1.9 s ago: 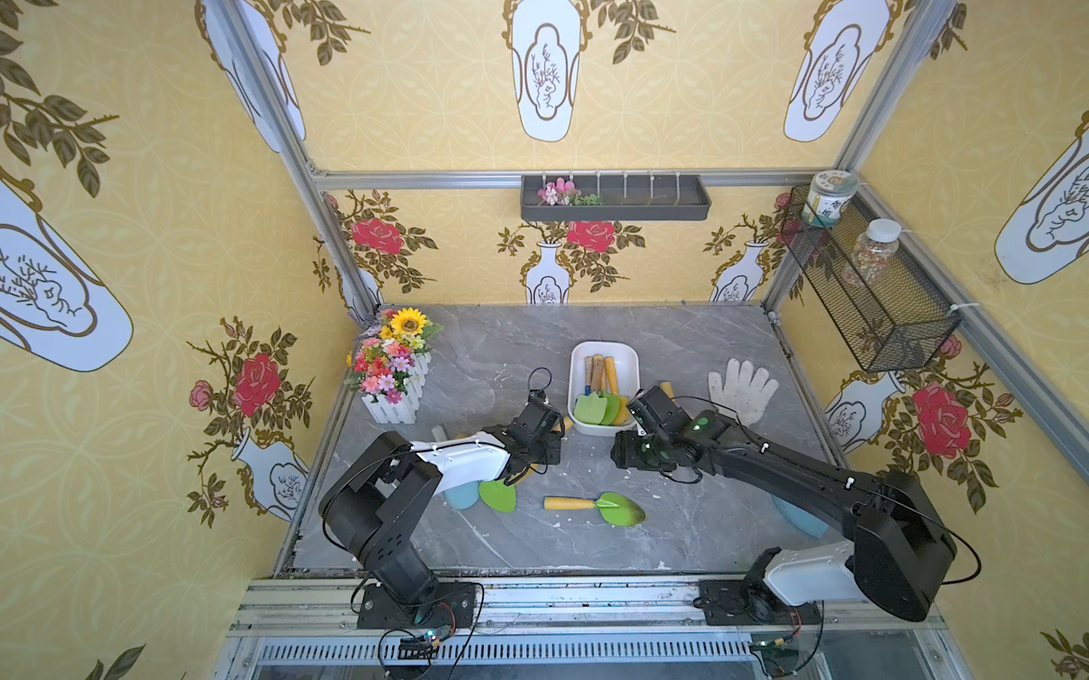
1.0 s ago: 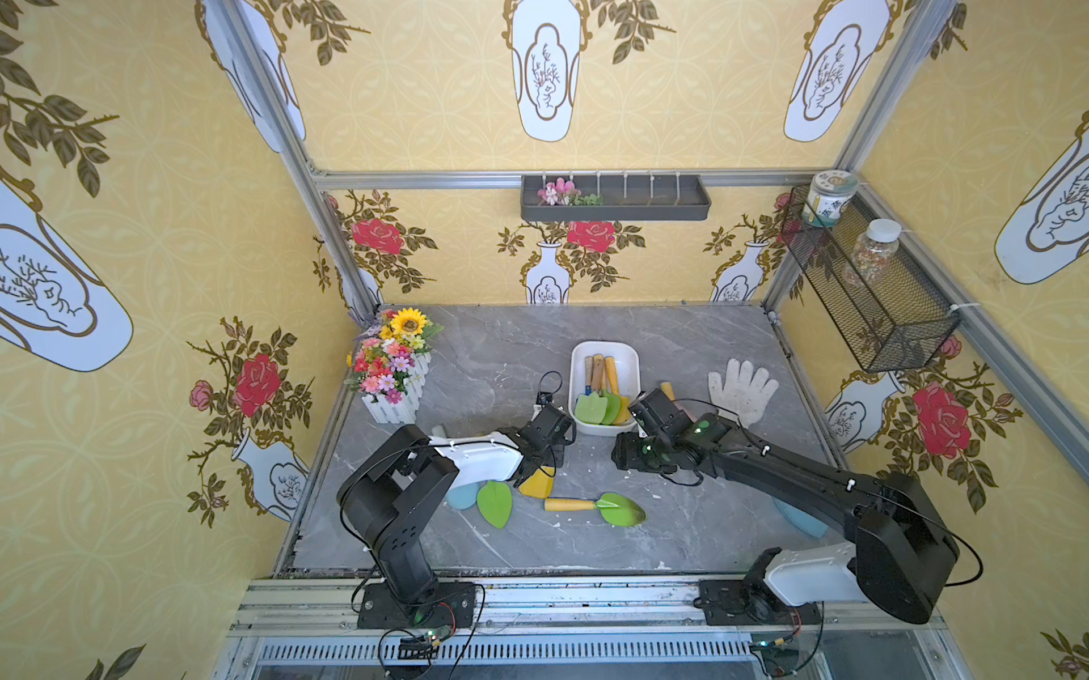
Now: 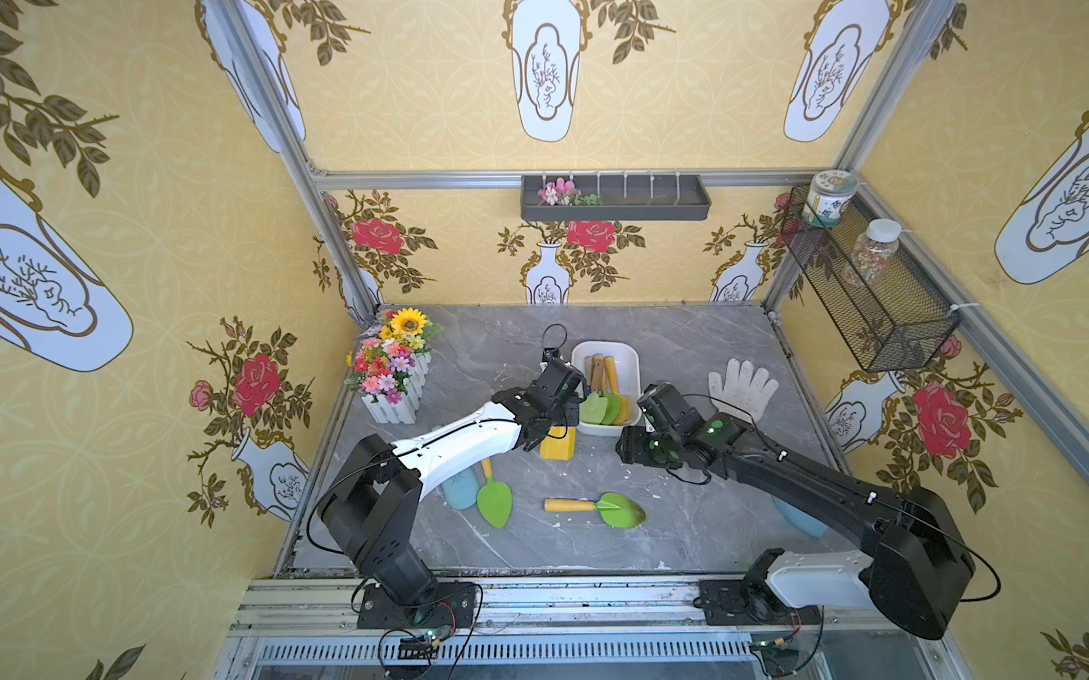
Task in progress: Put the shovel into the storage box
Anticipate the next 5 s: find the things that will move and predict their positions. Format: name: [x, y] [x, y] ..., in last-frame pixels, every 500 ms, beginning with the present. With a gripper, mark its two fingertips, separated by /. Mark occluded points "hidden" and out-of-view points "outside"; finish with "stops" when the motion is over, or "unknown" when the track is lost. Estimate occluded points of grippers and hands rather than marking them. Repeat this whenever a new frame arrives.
yellow shovel: [560, 422] [582, 396] stops
robot's left gripper: [559, 403]/[568, 404] [586, 382]/[594, 381] [587, 367]/[595, 367] [587, 367]/[595, 367] [582, 368]/[596, 367] [581, 367]/[598, 366] [576, 377]/[594, 376] [562, 405]/[581, 403] [563, 428]/[581, 426] [569, 437]/[587, 435] [570, 440]/[588, 438]
robot's right gripper: [617, 448]/[644, 452] [621, 446]/[648, 449] [624, 449]/[652, 453] [625, 451]/[652, 455] [625, 452]/[653, 456] [625, 449]/[653, 453] [624, 442]/[653, 445] [630, 435]/[660, 439] [660, 415]/[694, 425] [688, 418]/[721, 429] [691, 426]/[722, 434]

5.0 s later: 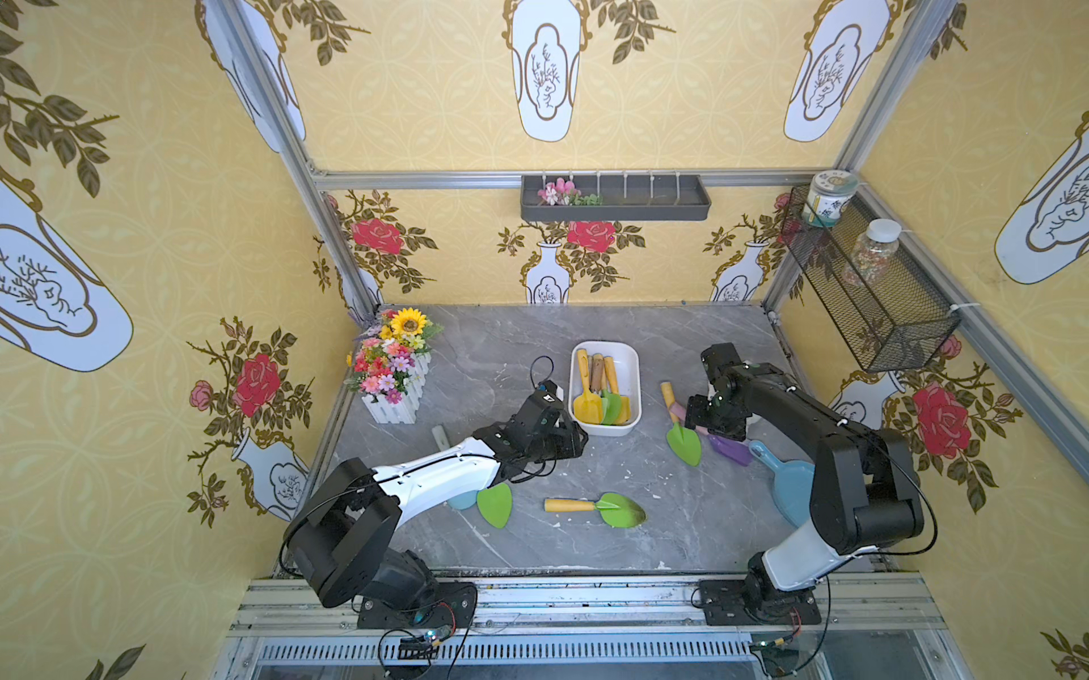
purple shovel with pink handle: [715, 437] [715, 437] [713, 436] [707, 434] [702, 431] [697, 428] [700, 429] [677, 416] [644, 397] [627, 390] [623, 388]
robot's right gripper: [690, 426]/[722, 434] [688, 426]/[718, 432] [686, 419]/[712, 424] [685, 418]/[707, 422] [688, 417]/[703, 420] [688, 418]/[700, 420] [695, 419]/[704, 421] [669, 401]/[678, 402] [633, 379]/[642, 380] [615, 372]/[624, 372] [619, 380]/[627, 381]

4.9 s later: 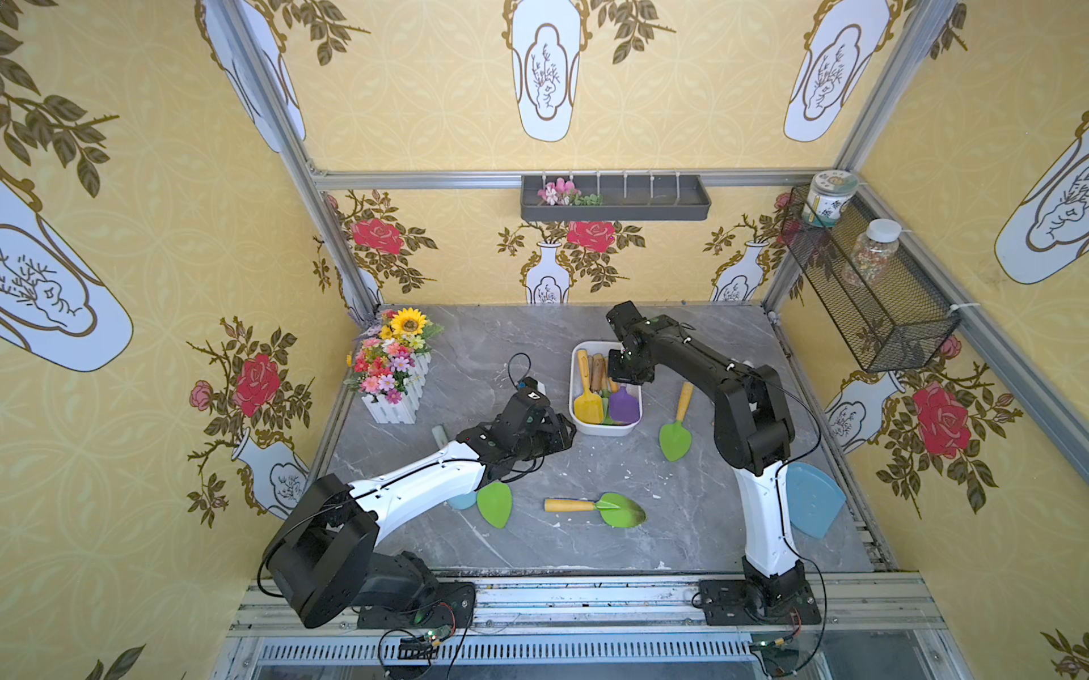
robot's left gripper: [557, 434]/[575, 429] [558, 436]/[575, 430] [558, 436]/[575, 430] [564, 433]/[583, 427] [591, 438]/[611, 436] [607, 445]/[628, 445] [614, 451]/[635, 451] [614, 452]/[634, 452] [613, 452]/[633, 452] [611, 453]/[631, 453] [603, 446]/[624, 445]
robot's right gripper: [619, 379]/[627, 380] [615, 379]/[630, 381] [615, 379]/[632, 381] [620, 390]/[642, 392] [645, 406]/[670, 410] [671, 416]/[695, 422] [673, 414]/[693, 420] [671, 414]/[689, 419] [672, 412]/[687, 416] stops

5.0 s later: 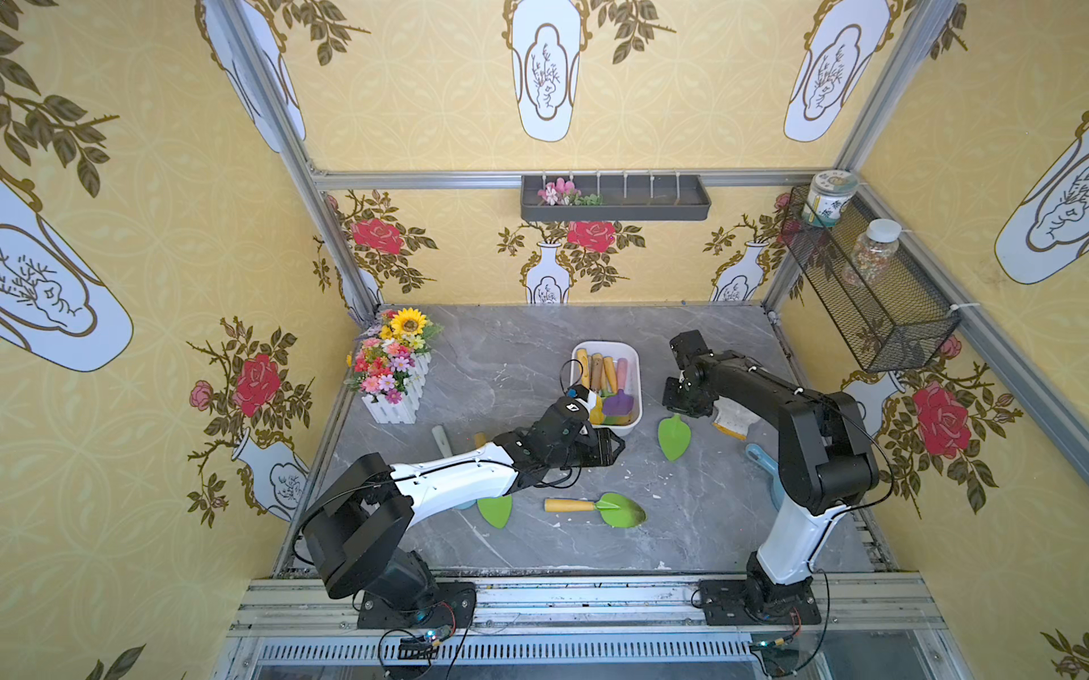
green shovel with yellow handle: [677, 422] [669, 406] [645, 394] [621, 381] [615, 384] [612, 387] [611, 388] [611, 388] [611, 388] hidden hidden
robot's left gripper: [603, 446]/[624, 445] [579, 436]/[599, 432] [561, 434]/[581, 427] [557, 439]/[577, 432] [555, 443]/[574, 436] [556, 444]/[575, 437] [556, 444]/[575, 437] [550, 443]/[569, 436] [527, 446]/[546, 435] [498, 457]/[517, 443] [481, 467]/[502, 449]
robot's right gripper: [673, 408]/[682, 410] [663, 393]/[672, 395] [639, 375]/[648, 377] [616, 365]/[625, 366] [609, 374]/[617, 375] [607, 370]/[616, 372] [605, 369]/[617, 371] [608, 379]/[623, 380] [595, 398]/[611, 399] [572, 427]/[590, 426] [559, 455]/[576, 451]

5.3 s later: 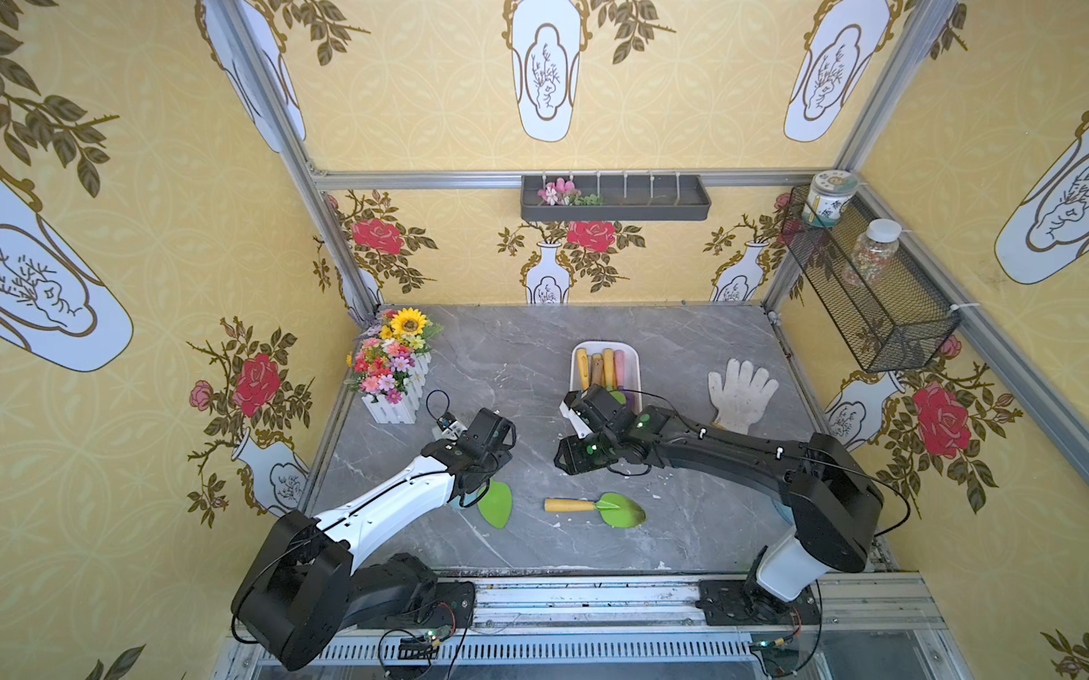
green shovel with yellow handle: [492, 486] [492, 486] [495, 485] [504, 478] [514, 463] [528, 444] [554, 420] [582, 390] [590, 384] stops
robot's left gripper: [477, 469]/[498, 451] [475, 468]/[495, 452] [482, 469]/[498, 457] [494, 463]/[502, 457] [499, 446]/[508, 441] [519, 422]/[527, 418] [550, 398]/[559, 395] [583, 363]/[592, 362] [590, 362]/[598, 361] [585, 365]/[600, 365] [576, 368]/[593, 367]
robot's right gripper: [556, 463]/[573, 459] [558, 468]/[575, 464] [560, 472]/[578, 468] [562, 470]/[580, 467] [566, 464]/[584, 461] [581, 452]/[599, 451] [605, 448]/[623, 450] [616, 456]/[635, 458] stops

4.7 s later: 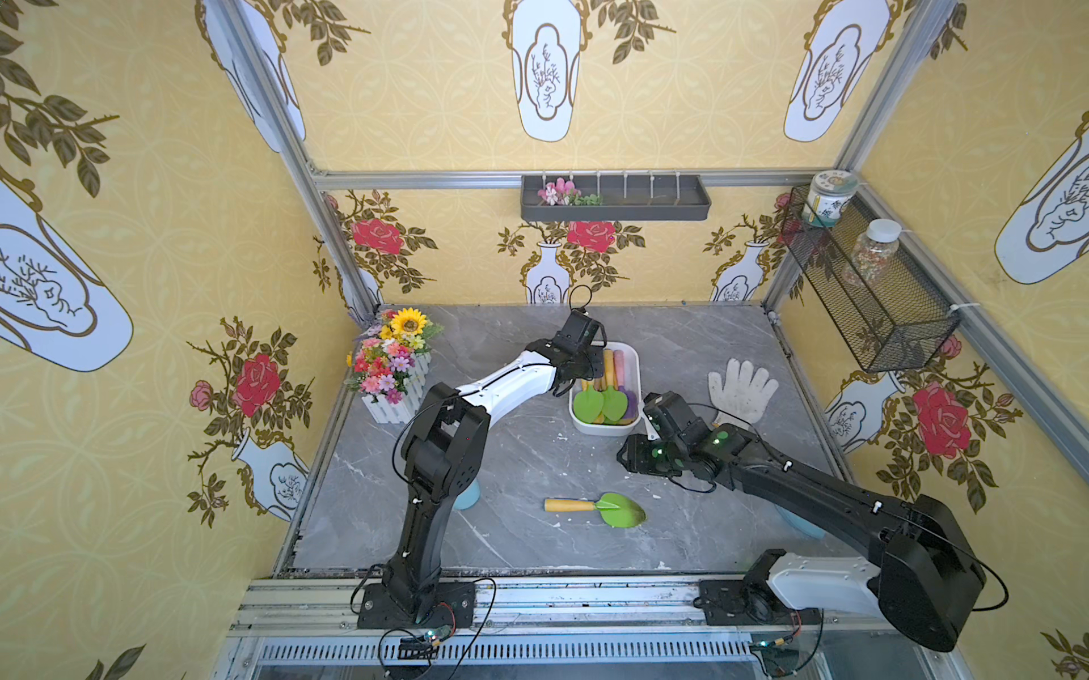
light blue shovel: [454, 471] [454, 471] [454, 471] [454, 471] [454, 471] [454, 471] [455, 470] [457, 466] [480, 453] [518, 432] [552, 430]
robot's left gripper: [584, 362]/[600, 362] [569, 373]/[587, 372] [538, 406]/[557, 401] [485, 439]/[503, 427] [446, 454]/[463, 439] [437, 455]/[453, 441] [438, 457]/[454, 444] [440, 451]/[451, 442] [460, 436]/[469, 429] [505, 401]/[513, 396] [550, 400]/[555, 397]
robot's right gripper: [617, 458]/[637, 460] [613, 453]/[633, 455] [603, 451]/[623, 453] [593, 457]/[614, 457] [587, 463]/[607, 463] [573, 469]/[594, 467] [575, 471]/[596, 470] [576, 473]/[597, 472] [577, 463]/[598, 463] [579, 435]/[599, 438] [573, 415]/[584, 421]

